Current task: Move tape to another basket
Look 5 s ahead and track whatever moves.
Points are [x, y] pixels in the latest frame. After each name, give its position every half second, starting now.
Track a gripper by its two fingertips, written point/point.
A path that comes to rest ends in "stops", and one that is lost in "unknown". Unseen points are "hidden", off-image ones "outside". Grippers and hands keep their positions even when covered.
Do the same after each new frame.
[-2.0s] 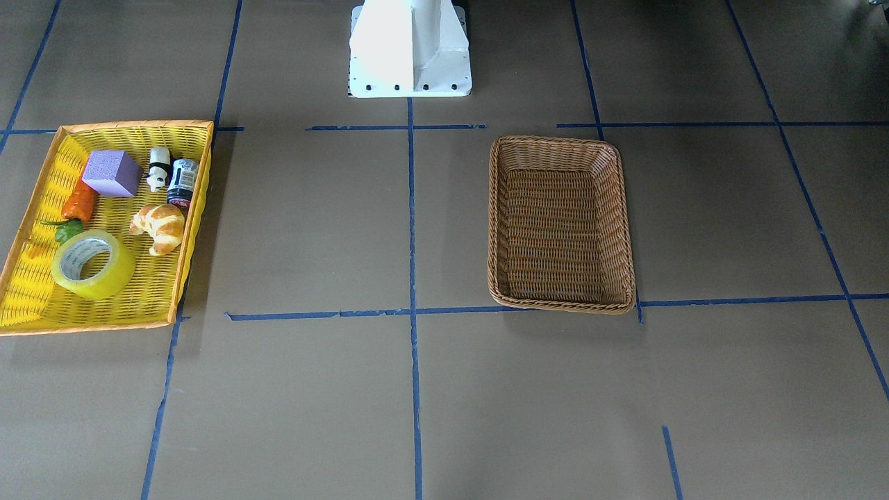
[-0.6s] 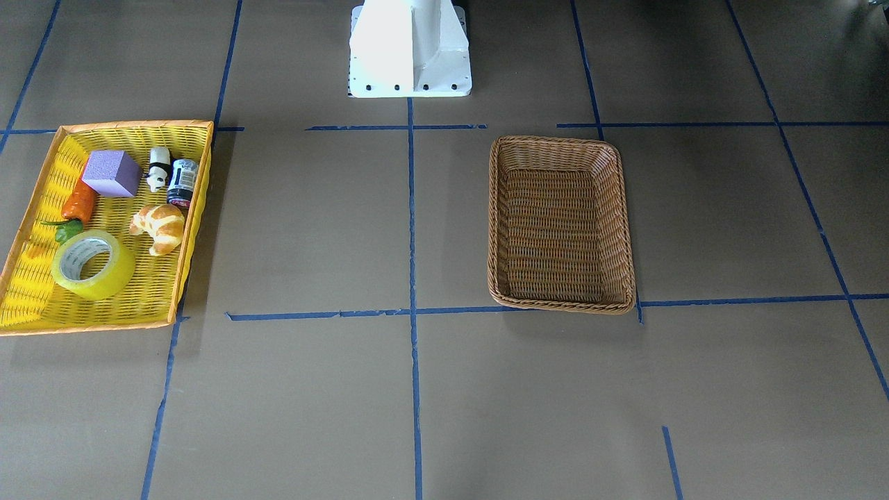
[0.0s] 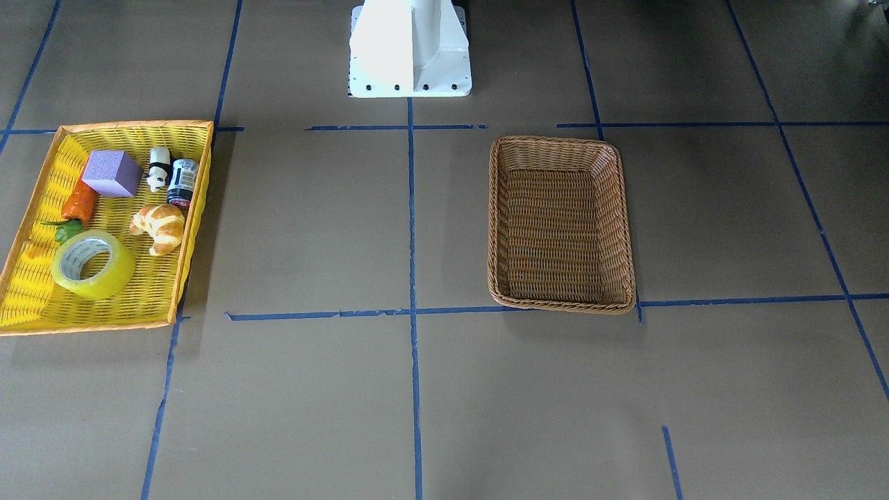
yellow tape roll: [93, 264] [93, 264] [93, 264] [103, 258] [125, 247] [147, 235] [196, 207] [292, 152] [328, 101] [332, 59] [329, 36]
robot's left gripper: outside outside outside outside outside outside/[880, 180] [777, 213]/[730, 193] [570, 189]/[525, 163] [474, 154]/[429, 120] [425, 97]/[396, 47] [398, 22]/outside
robot's right gripper: outside [1, 222]/outside [62, 253]/[12, 263] [81, 262]/[37, 270] [85, 268]/[54, 275] [96, 260]/[86, 262] [201, 217]/[192, 218] [296, 164]/[289, 167] [325, 110]/[320, 114] [329, 79]/[327, 84] [335, 51]/[335, 58]

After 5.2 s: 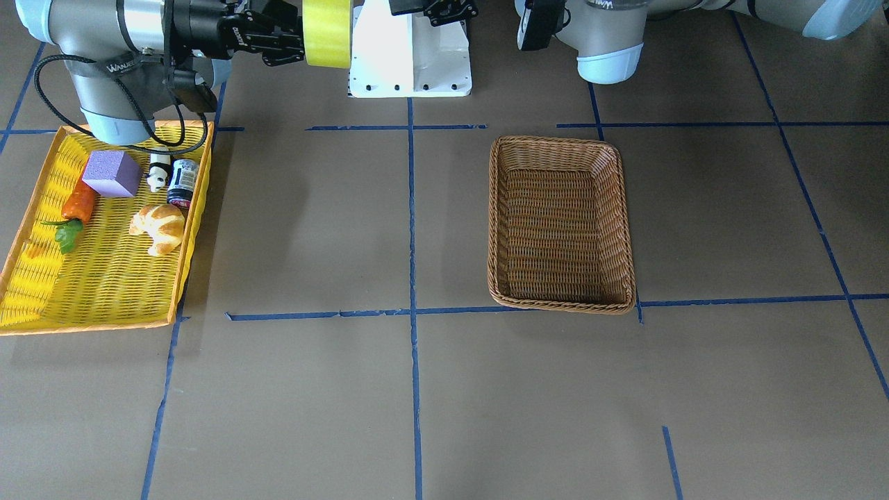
yellow tape roll: [328, 26] [337, 18] [347, 13] [356, 16] [361, 20] [384, 51] [408, 83] [431, 114] [489, 170] [531, 192] [565, 205]
robot's left gripper: [387, 7]/outside [380, 3]/outside [372, 2]/outside outside outside outside outside [406, 97]/[406, 97] [462, 178]/[462, 178] [530, 192]/[530, 192] [554, 212]/[554, 212]
robot's right gripper: [337, 40]/[337, 47] [343, 28]/[344, 35] [354, 21]/[354, 28] [363, 25]/[363, 32] [365, 26]/[366, 33] [360, 17]/[362, 42] [338, 18]/[342, 55] [276, 87]/[279, 119] [169, 164]/[160, 188] [83, 194]/[60, 212] [59, 204]/[27, 221]

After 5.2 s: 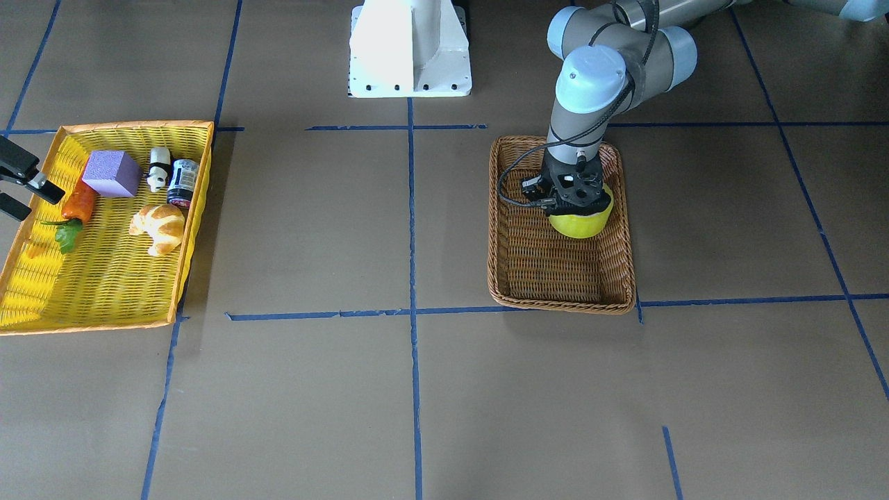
yellow tape roll: [579, 210] [569, 213] [562, 217] stops
robot's left gripper: [554, 214]/[554, 214] [544, 214]/[543, 214] [537, 222]/[537, 222] [549, 221]/[520, 221] [611, 209]/[557, 201] [778, 211]/[715, 197] outside/[881, 199] outside outside outside outside
robot's right gripper: [60, 204]/[27, 221] [63, 205]/[30, 221] [65, 204]/[31, 220] [65, 204]/[32, 221] [40, 216]/[2, 230] outside outside outside outside outside outside

